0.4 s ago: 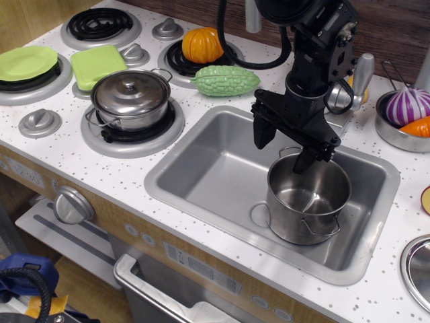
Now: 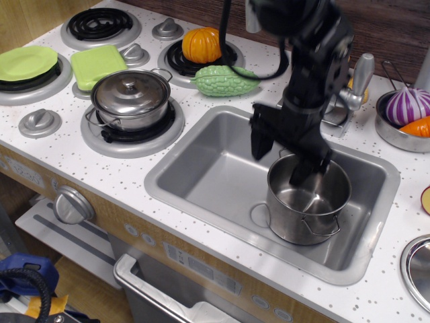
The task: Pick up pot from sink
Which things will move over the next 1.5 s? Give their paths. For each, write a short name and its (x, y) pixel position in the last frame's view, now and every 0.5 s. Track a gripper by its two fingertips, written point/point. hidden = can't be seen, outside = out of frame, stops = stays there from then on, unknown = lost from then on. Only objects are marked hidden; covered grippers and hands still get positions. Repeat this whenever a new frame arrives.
open steel pot: (308, 198) (307, 198) (300, 201) (291, 202)
black robot gripper: (258, 158)/(294, 184) (245, 175)/(280, 197) (250, 190)/(265, 199) (250, 184)/(260, 189)

